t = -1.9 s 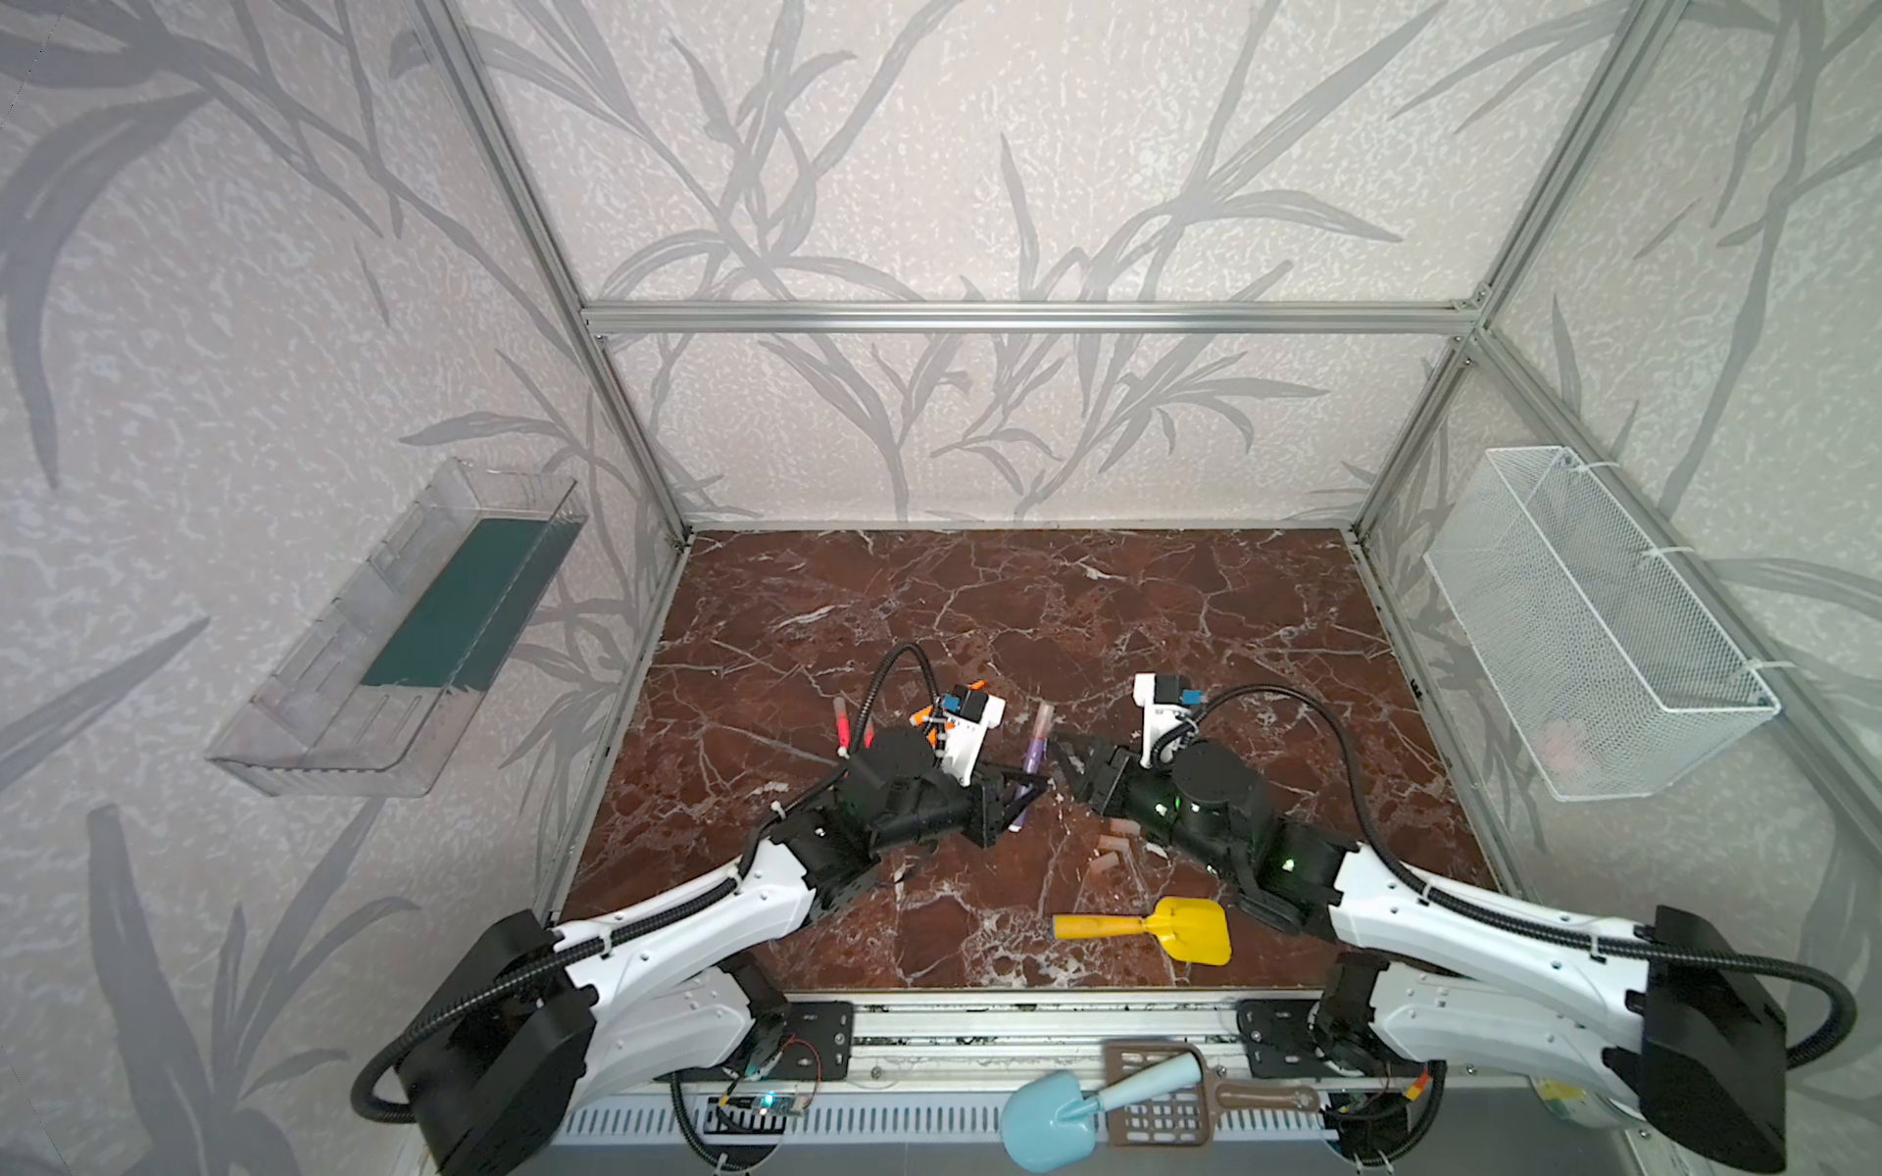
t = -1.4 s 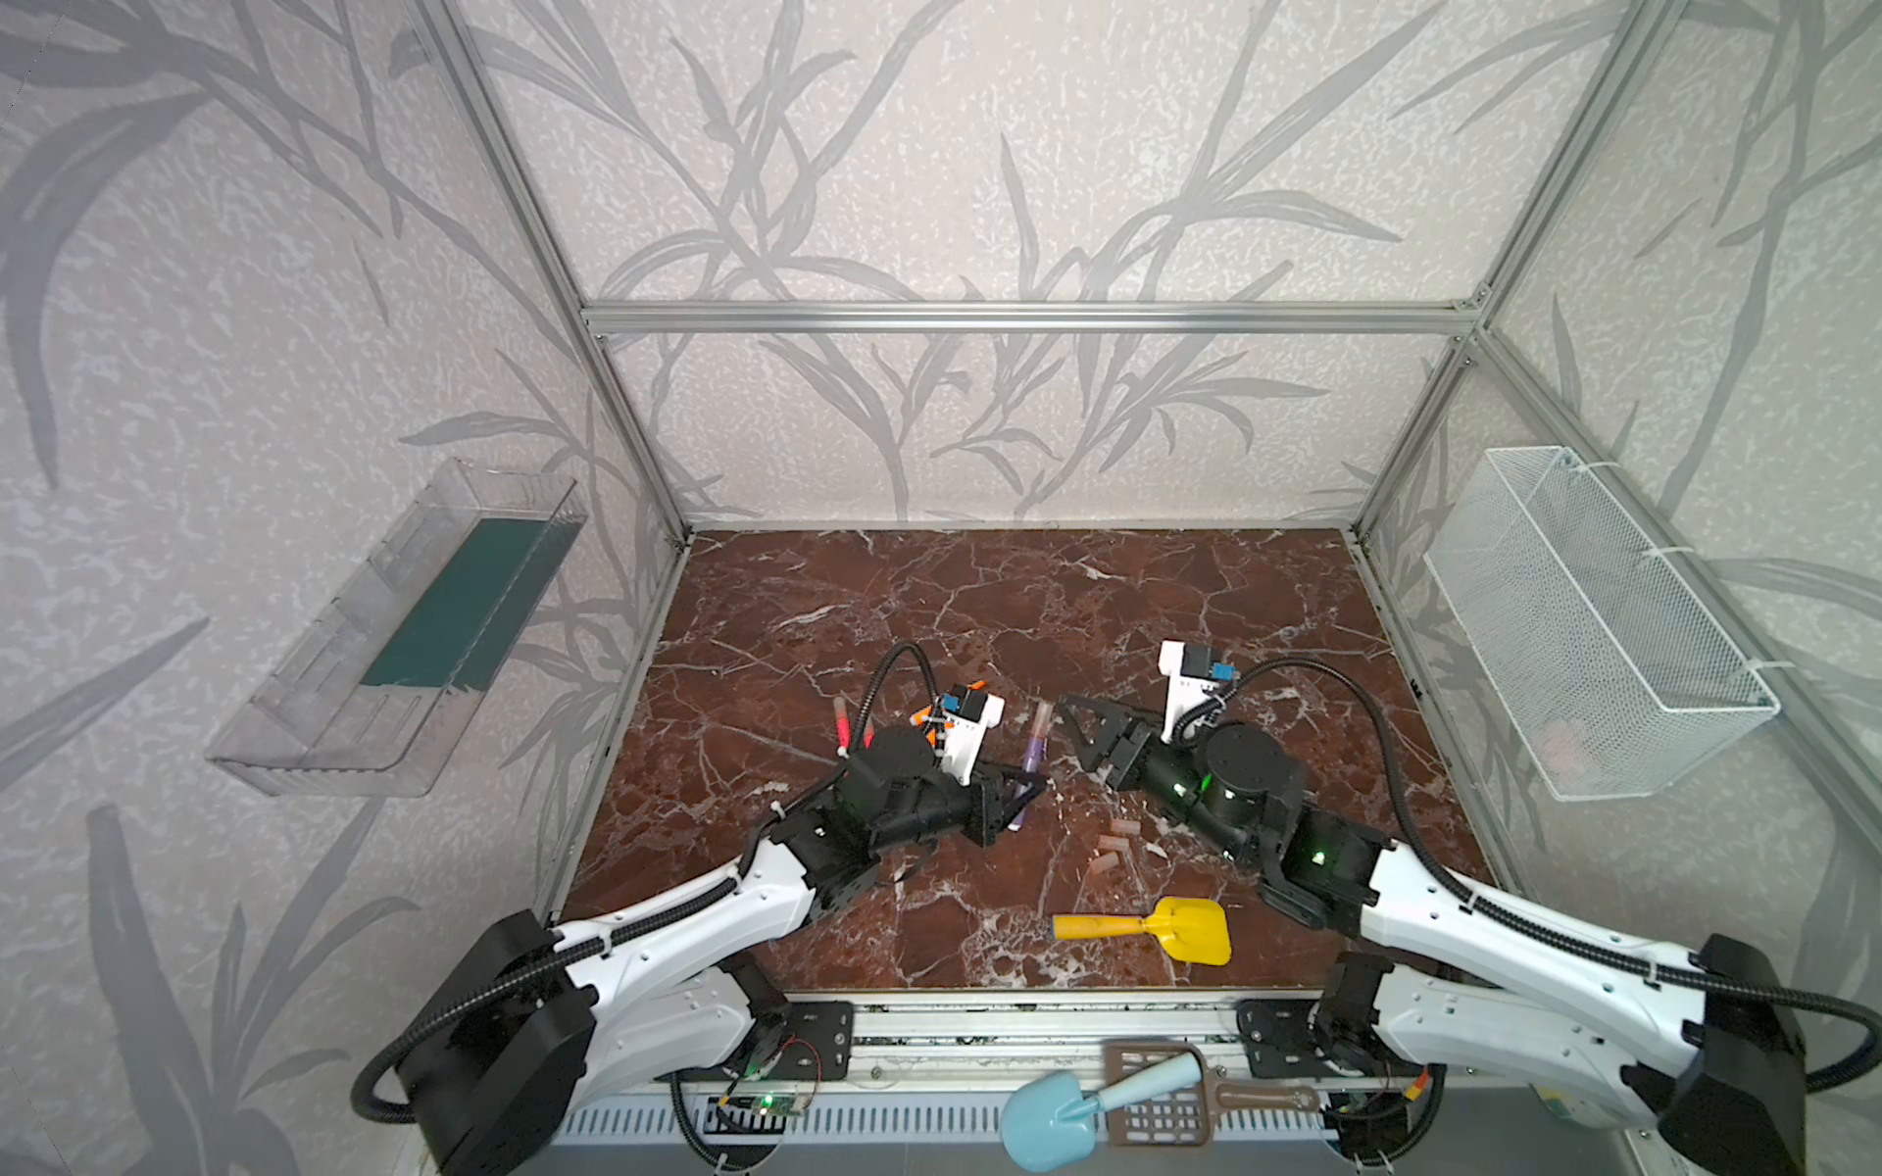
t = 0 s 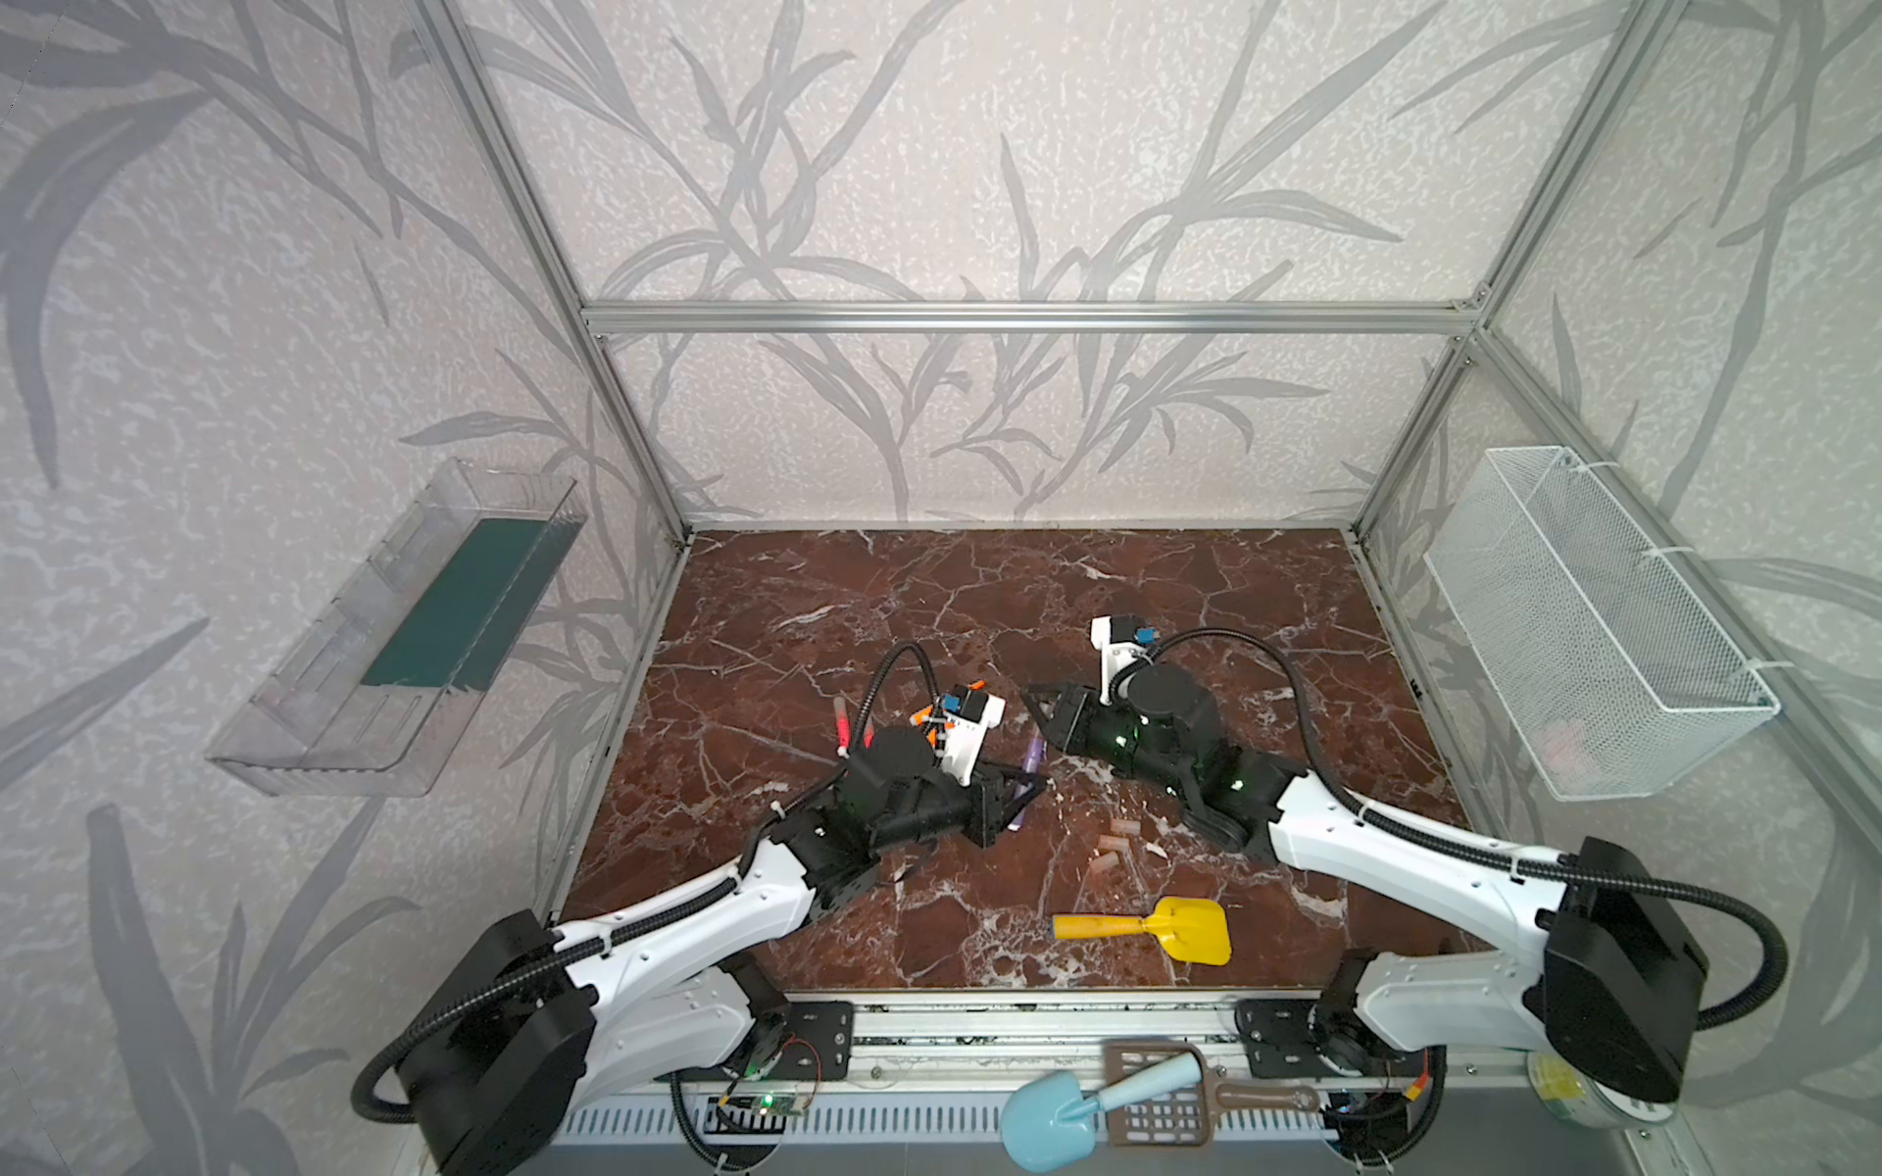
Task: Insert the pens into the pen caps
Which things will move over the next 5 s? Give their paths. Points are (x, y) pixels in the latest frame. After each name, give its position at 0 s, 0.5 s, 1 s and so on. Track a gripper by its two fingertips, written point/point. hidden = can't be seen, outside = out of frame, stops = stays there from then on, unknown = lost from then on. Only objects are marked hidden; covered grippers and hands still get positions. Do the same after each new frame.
purple pen: (1029, 776) (1023, 798) (1017, 820) (1010, 829) (995, 818) (967, 776) (953, 753) hidden hidden (897, 779) (897, 779)
translucent pink pen cap: (1044, 720) (1038, 742) (1032, 764) (1025, 775) (1006, 765) (970, 723) (953, 700) hidden hidden hidden hidden
robot's left gripper: (1037, 779)/(1044, 782) (1035, 785)/(1041, 789) (1022, 816)/(1029, 820) (1017, 823)/(1022, 827) (1003, 836)/(1009, 840) (989, 795)/(996, 798) (943, 753)/(952, 752) (903, 764)/(912, 763) (890, 776)/(899, 774) stops
robot's right gripper: (1022, 689)/(1036, 693) (1024, 705)/(1031, 707) (1016, 741)/(1025, 743) (1007, 749)/(1016, 749) (996, 763)/(1005, 765) (1013, 780)/(1031, 783) (1130, 732)/(1173, 745) (1249, 711)/(1315, 740) (1258, 732)/(1325, 760) stops

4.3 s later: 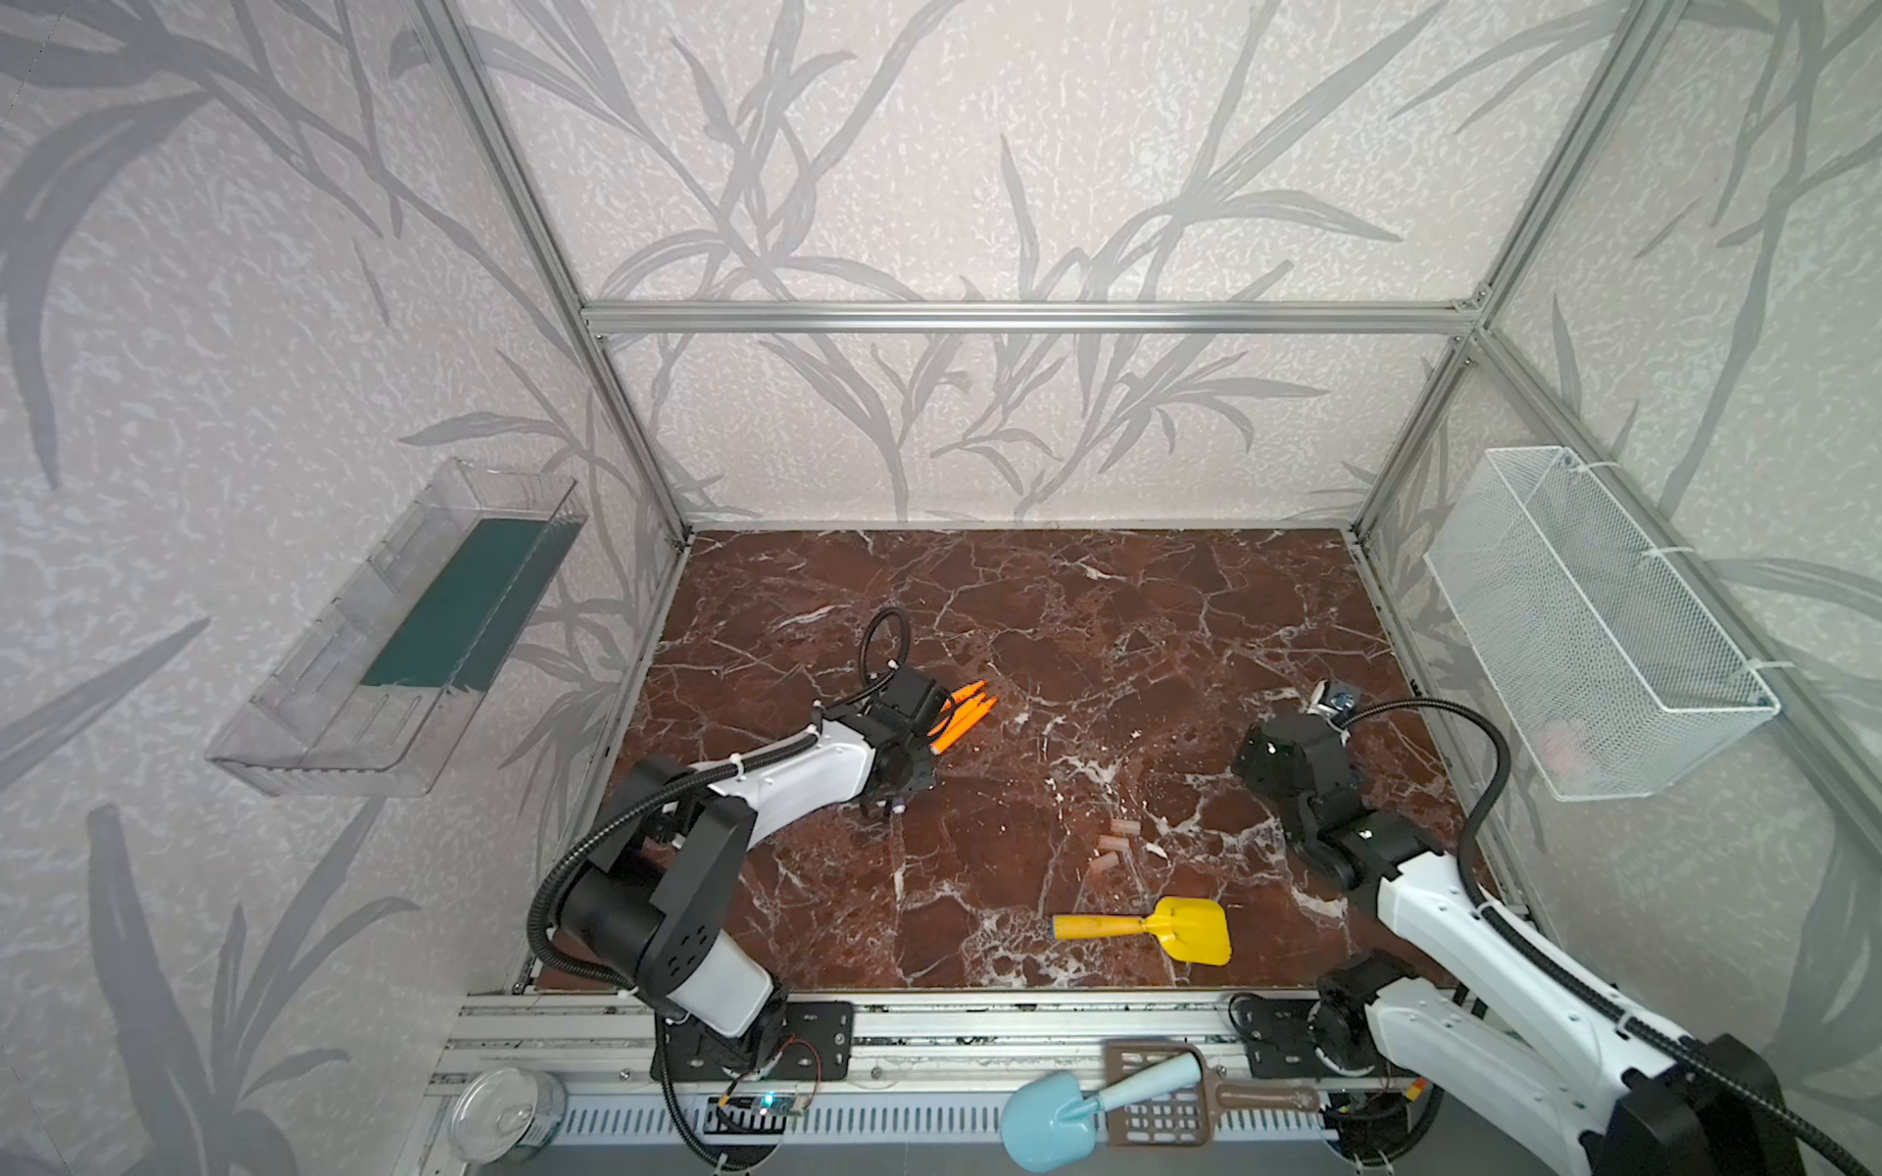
orange pen: (962, 723) (962, 723) (962, 723) (962, 723) hidden hidden hidden hidden hidden hidden (1020, 738)
robot's left gripper: (889, 775)/(898, 773) (881, 777)/(898, 774) (877, 748)/(907, 745) (929, 745)/(969, 756) (938, 729)/(983, 744) (939, 731)/(978, 746) (935, 745)/(973, 758) (948, 745)/(978, 754) (961, 749)/(973, 753) (964, 757)/(973, 760) (1003, 766)/(1011, 770)
robot's right gripper: (1256, 729)/(1324, 757) (1253, 731)/(1322, 758) (1254, 731)/(1325, 760) (1254, 729)/(1324, 758) (1253, 730)/(1324, 759) (1254, 734)/(1324, 762) (1254, 734)/(1324, 763) (1255, 735)/(1325, 764) (1255, 735)/(1325, 764) (1250, 736)/(1319, 766) (1084, 740)/(1128, 756)

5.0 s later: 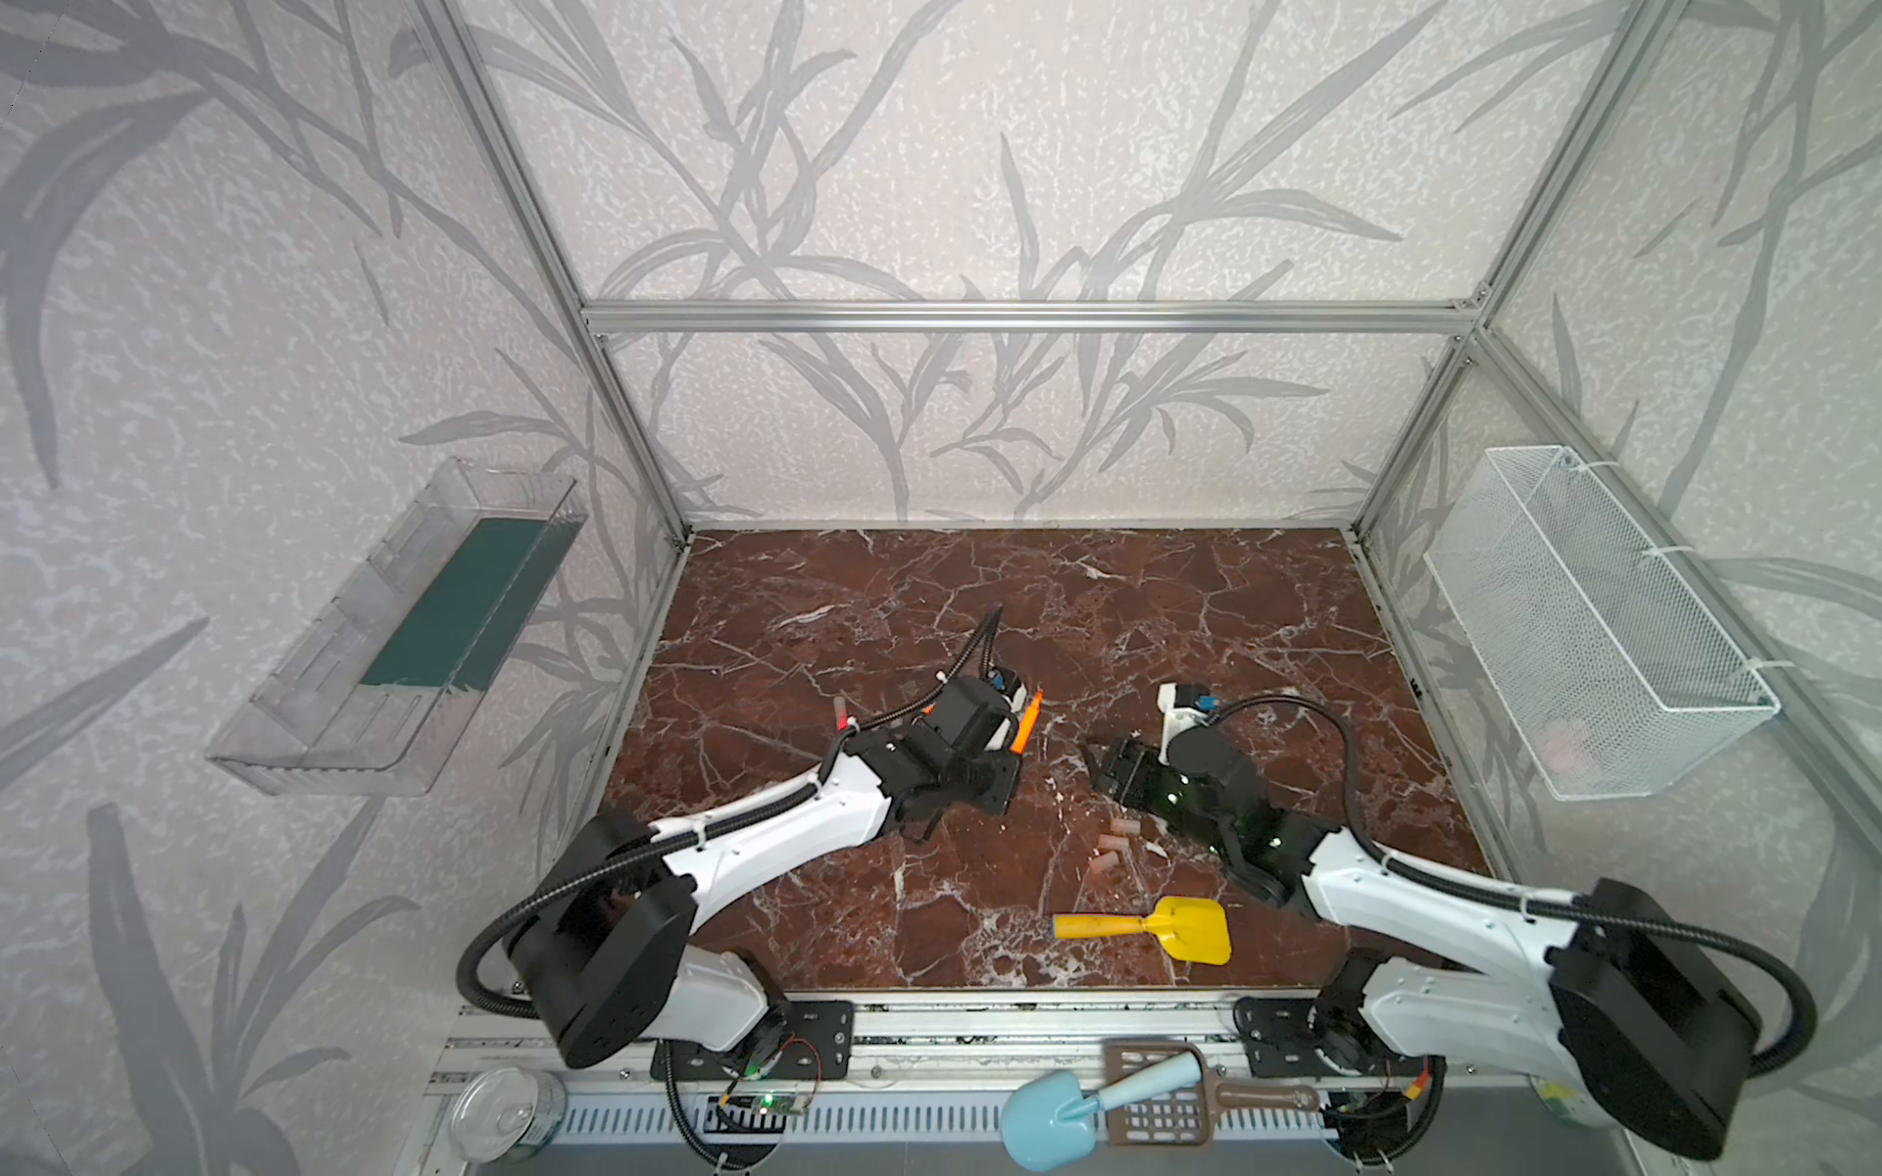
robot's left gripper: (1003, 766)/(1011, 770) (1014, 765)/(1022, 769) (1025, 771)/(1032, 775) (1028, 773)/(1036, 778) (1029, 773)/(1038, 779) (1022, 769)/(1043, 781) (1021, 776)/(1037, 785) (1016, 770)/(1034, 780) (1017, 772)/(1035, 782) (1022, 772)/(1030, 776) (968, 744)/(978, 746)
robot's right gripper: (1085, 740)/(1128, 756) (1023, 709)/(1058, 722) (1029, 704)/(1044, 711) (1034, 701)/(1049, 707) (1036, 700)/(1045, 703) (1020, 717)/(1028, 720) (1007, 716)/(1015, 719) (1009, 725)/(1017, 728) (1009, 726)/(1015, 730) (1003, 722)/(1021, 734) (1066, 738)/(1112, 758)

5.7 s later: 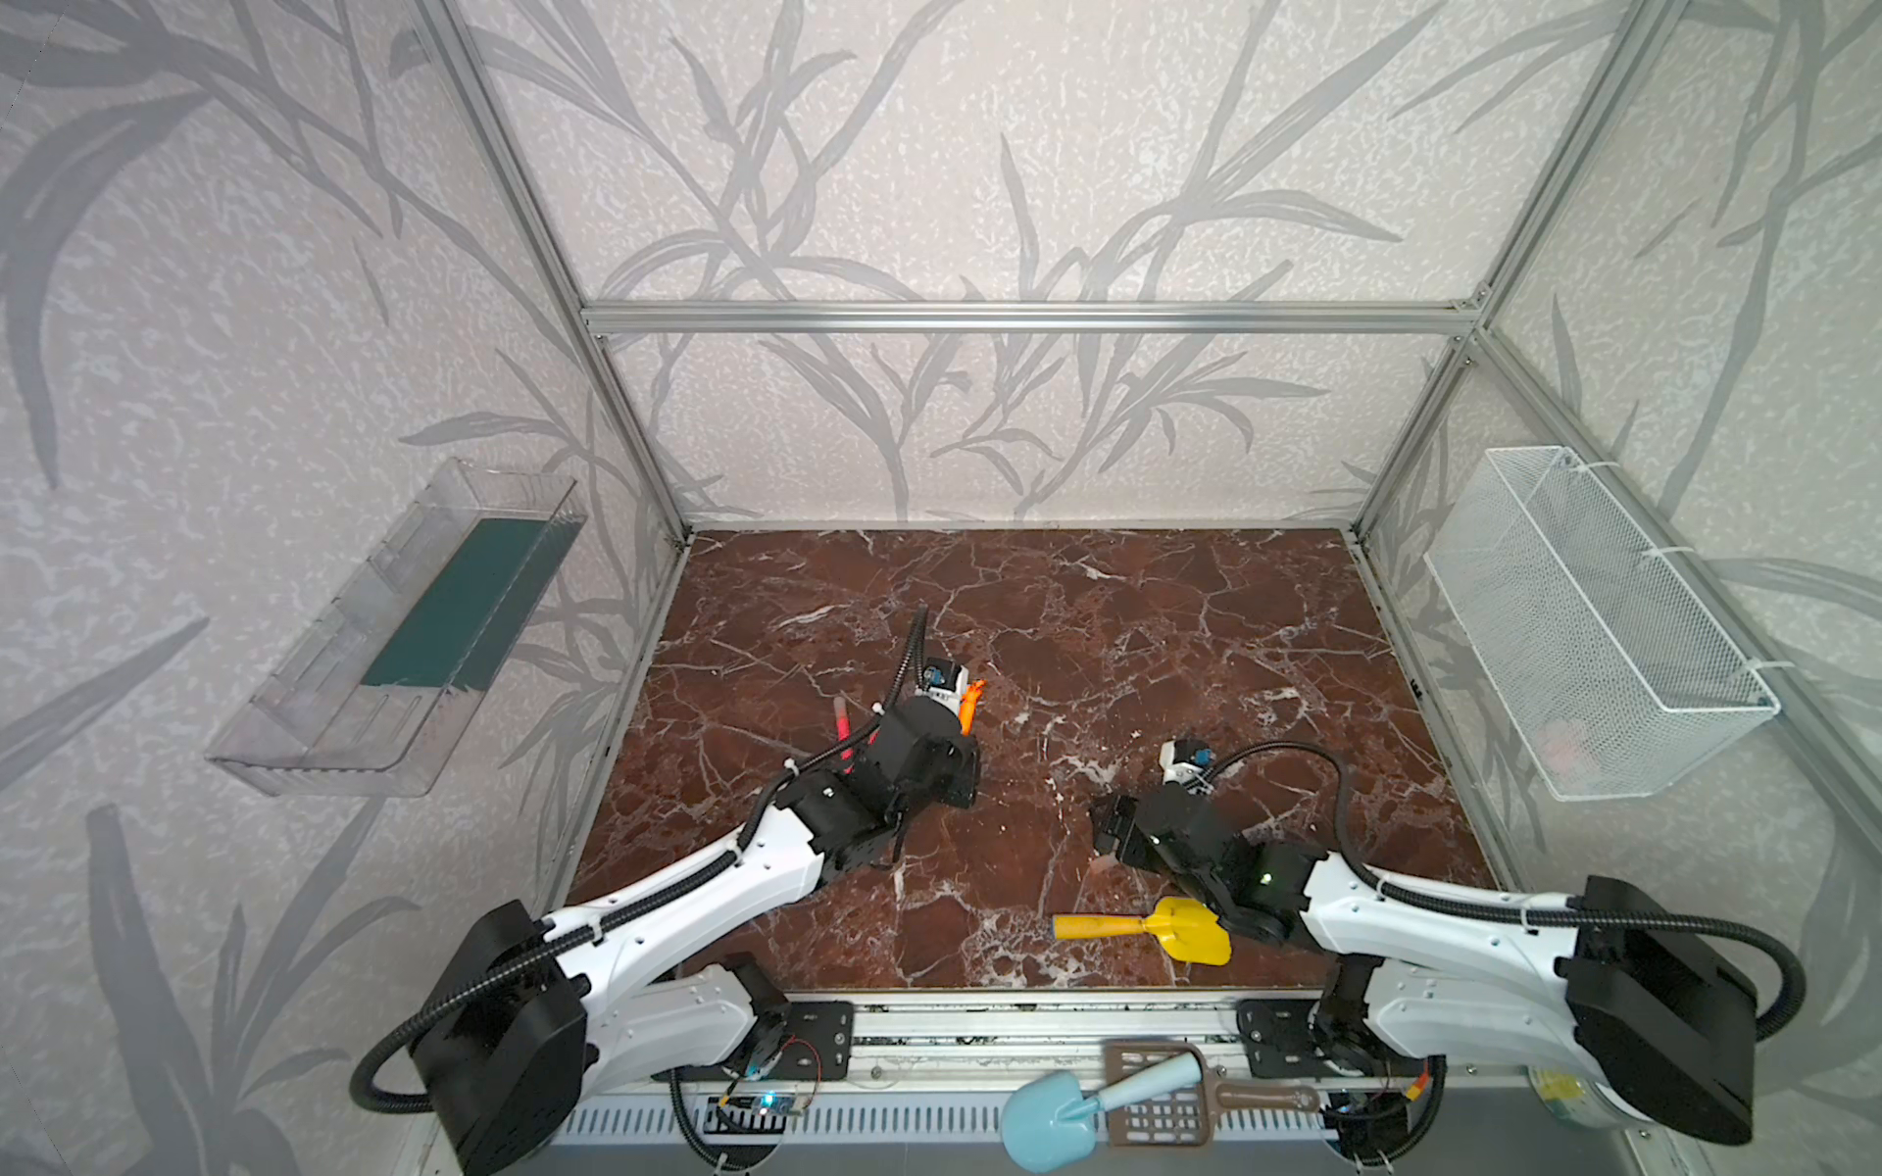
orange pen: (965, 726) (968, 726) (968, 726) (968, 726) (968, 726) (968, 726) (968, 726) (968, 726) (981, 737) (1008, 754) (1025, 765)
robot's left gripper: (962, 738)/(972, 741) (964, 741)/(973, 744) (964, 741)/(973, 744) (965, 742)/(974, 744) (965, 742)/(974, 745) (965, 742)/(974, 745) (965, 742)/(974, 745) (965, 743)/(975, 745) (983, 747)/(992, 750) (1012, 761)/(1020, 765) (1045, 788)/(1052, 792)
robot's right gripper: (1092, 805)/(1150, 824) (1082, 810)/(1138, 832) (1063, 788)/(1117, 807) (1090, 789)/(1148, 801) (1080, 798)/(1126, 804) (1091, 807)/(1118, 808) (1091, 808)/(1116, 809) (1097, 806)/(1108, 807) (1098, 765)/(1109, 767) (1107, 726)/(1117, 729) (1110, 691)/(1117, 696)

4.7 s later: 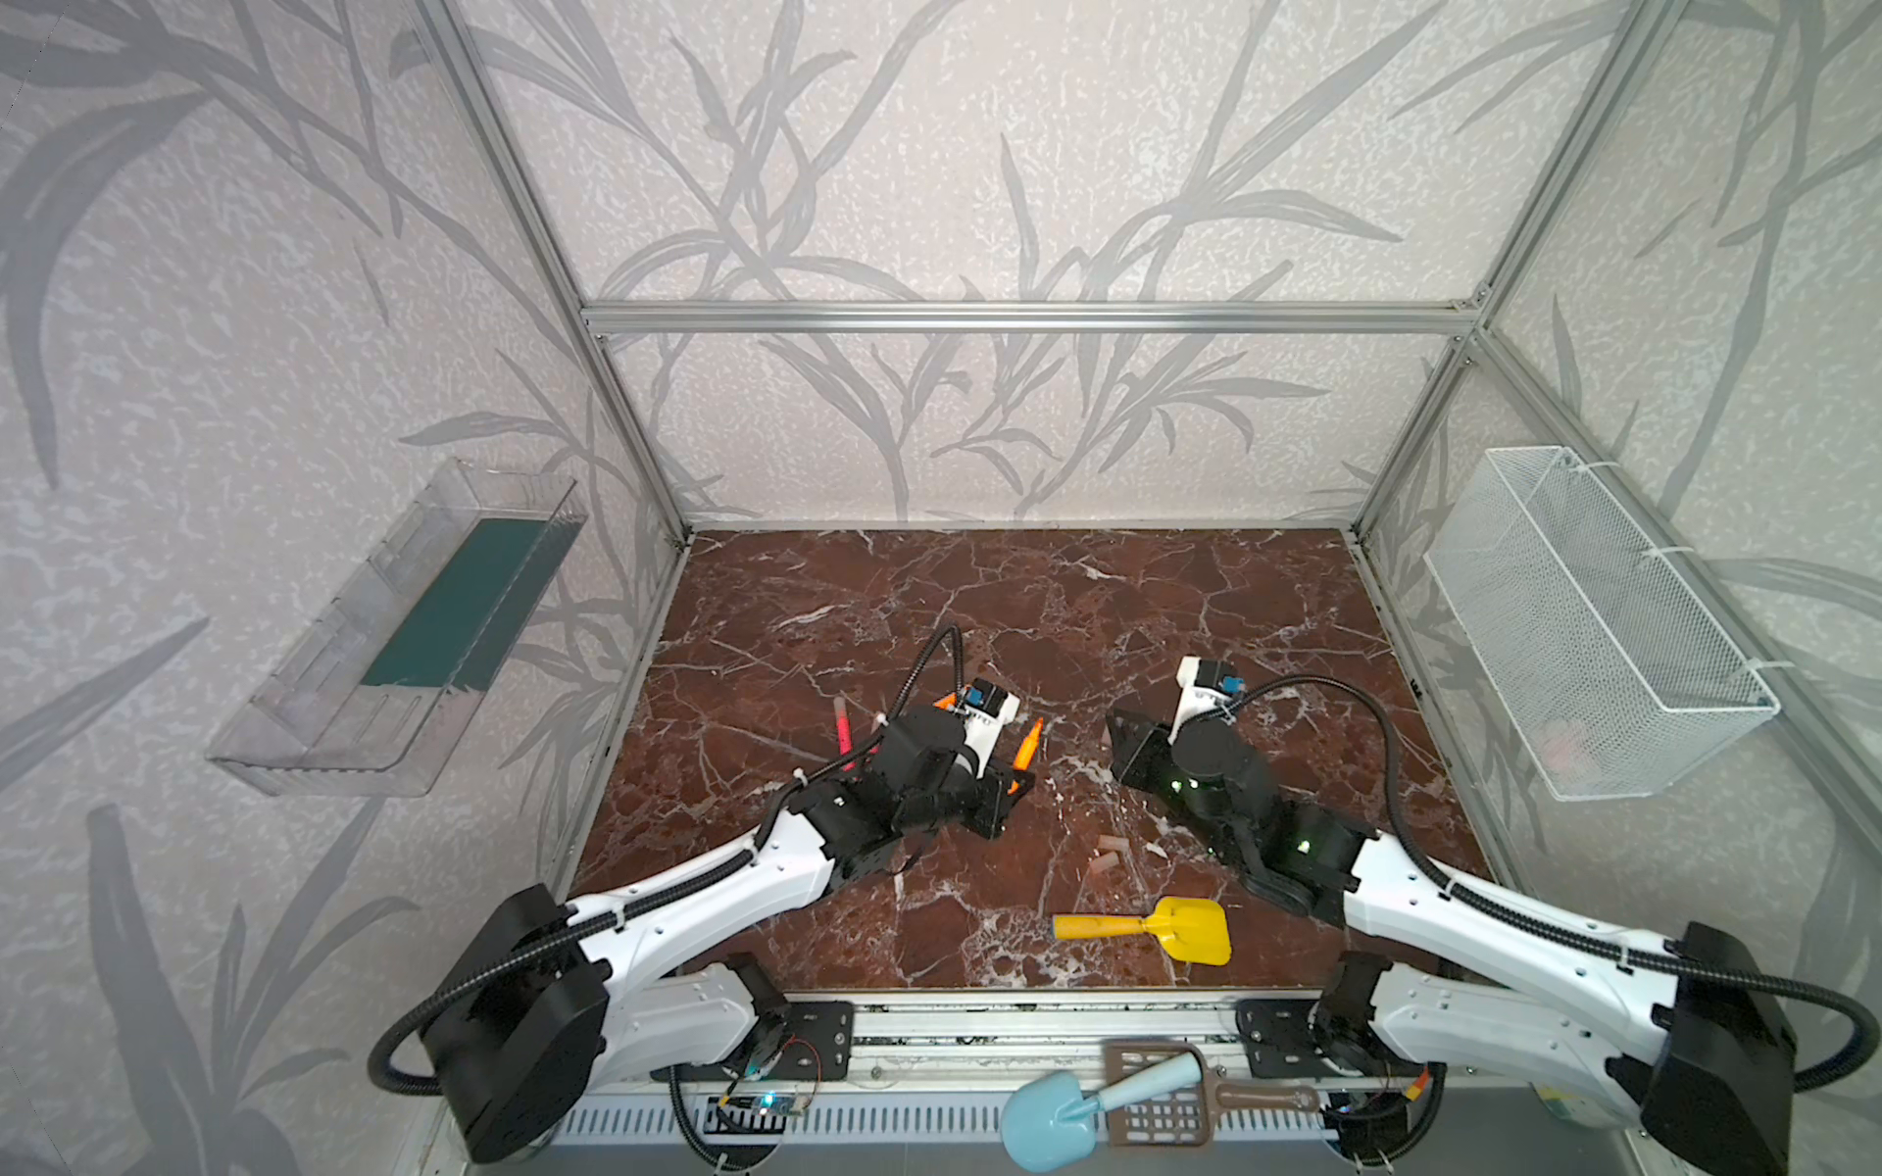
orange pen: (1020, 761) (1029, 769) (1037, 776) (1044, 781) (1042, 788) (1039, 796) (1040, 797) (1043, 797) (1042, 788) stops
robot's left gripper: (1026, 777)/(1033, 781) (1050, 792)/(1057, 797) (1052, 794)/(1059, 799) (1050, 791)/(1058, 796) (1048, 797)/(1055, 801) (1049, 809)/(1055, 813) (1053, 802)/(1060, 805) (1057, 802)/(1063, 806) (1058, 803)/(1063, 806) (1057, 786)/(1062, 790) (1050, 778)/(1056, 782)
robot's right gripper: (1110, 711)/(1119, 714) (1090, 698)/(1098, 702) (1074, 701)/(1081, 705) (1069, 709)/(1076, 713) (1061, 722)/(1068, 726) (1058, 734)/(1065, 738) (1062, 733)/(1068, 735) (1067, 734)/(1072, 736) (1069, 736)/(1075, 738) (1067, 753)/(1081, 756) (1079, 718)/(1112, 723)

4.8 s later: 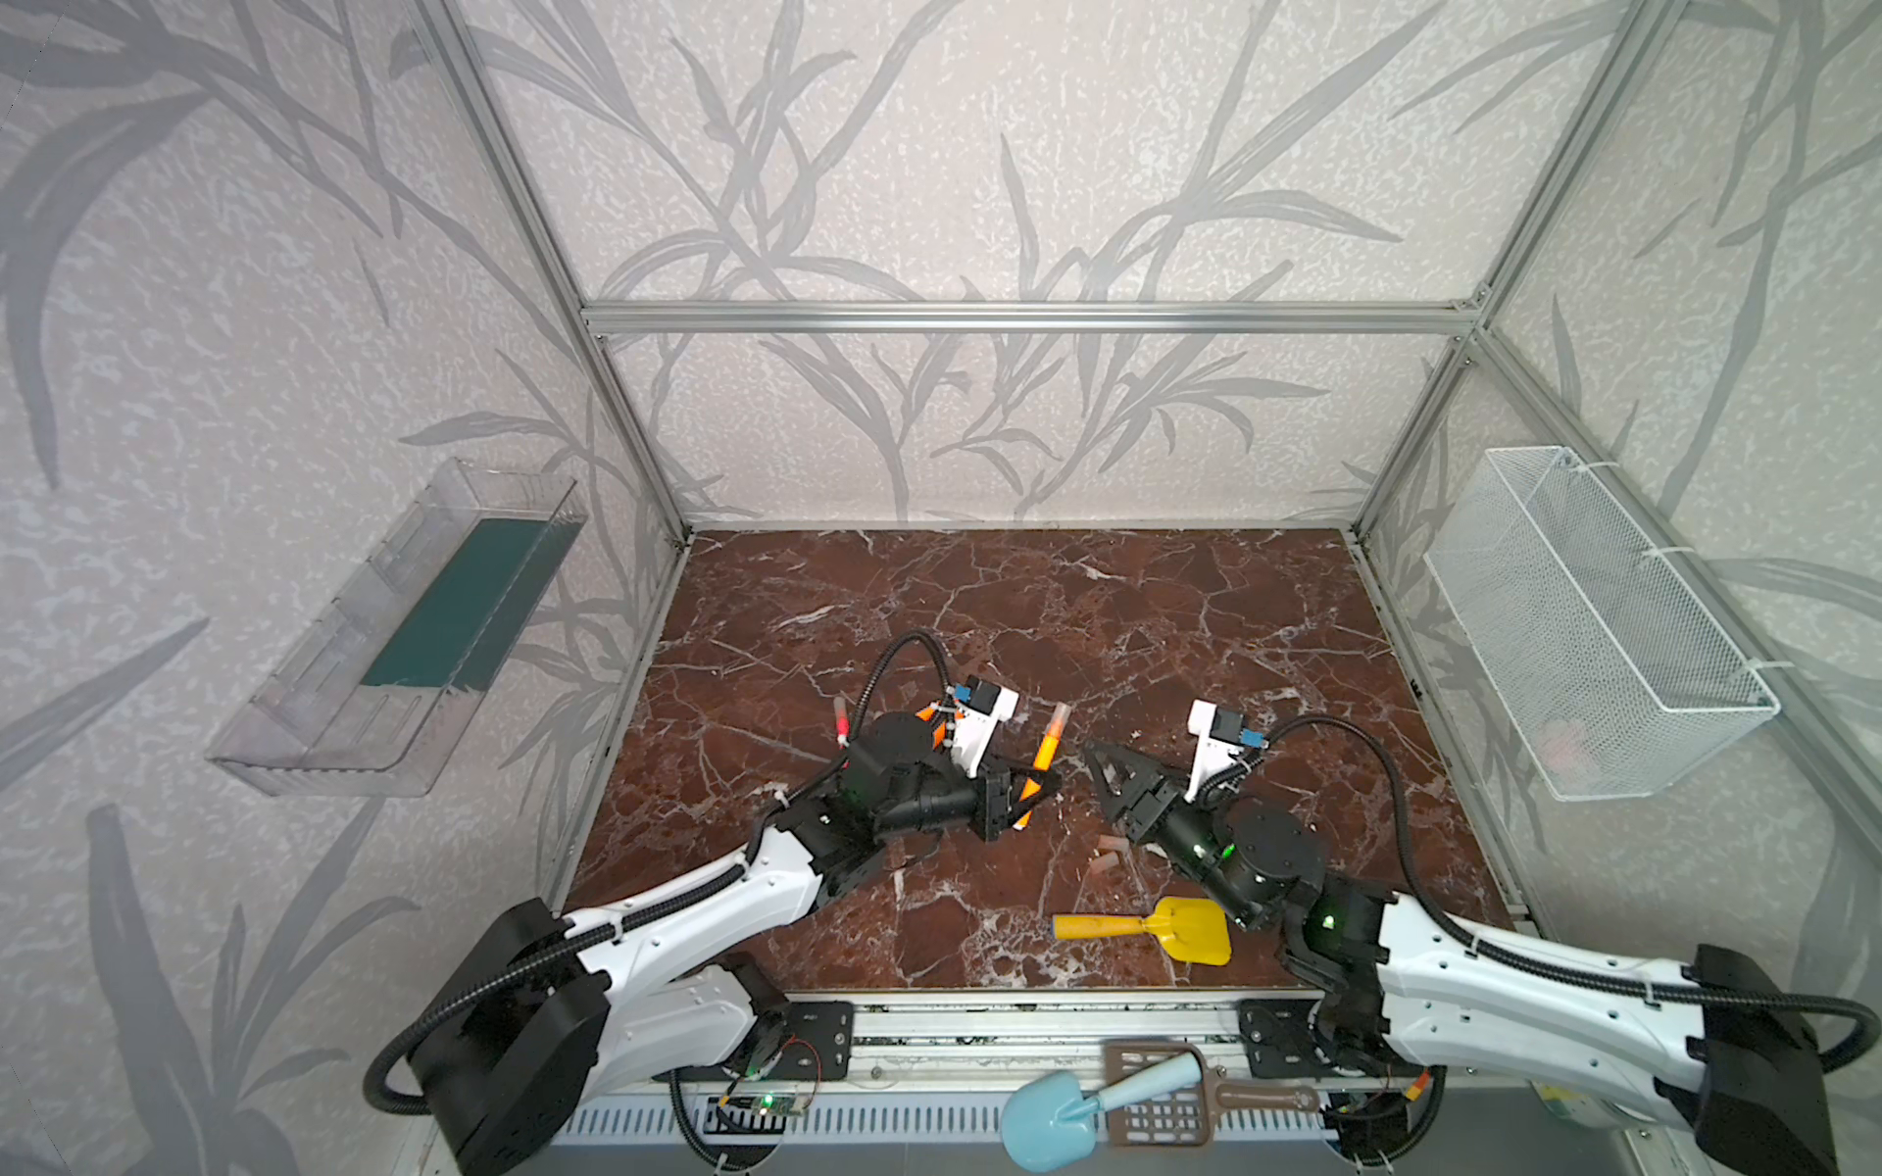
orange pen: (1038, 776) (1038, 776) (1037, 778) (1035, 779) (1035, 779) (1026, 797) (1008, 817) (1000, 828) (989, 844) (982, 841) (970, 782)
translucent pink pen cap: (1059, 717) (1059, 720) (1057, 722) (1056, 723) (1056, 723) (1047, 741) (1030, 763) (1023, 774) (1011, 790) (1001, 788) (977, 727)
robot's left gripper: (1054, 778)/(1059, 782) (1050, 781)/(1056, 786) (1050, 782)/(1055, 786) (1050, 784)/(1056, 788) (1049, 783)/(1055, 788) (1038, 794)/(1045, 798) (1016, 818)/(1022, 823) (1012, 827)/(1019, 832) (1002, 838)/(1008, 843) (998, 846)/(1005, 850) (977, 772)/(985, 774)
robot's right gripper: (1086, 743)/(1108, 746) (1072, 670)/(1119, 684) (1039, 685)/(1084, 693) (1041, 691)/(1068, 695) (1038, 696)/(1046, 698) (1030, 715)/(1037, 717) (1012, 742)/(1020, 745) (1010, 752)/(1017, 753) (996, 764)/(1004, 766) (994, 772)/(1002, 774) (969, 832)/(1001, 827)

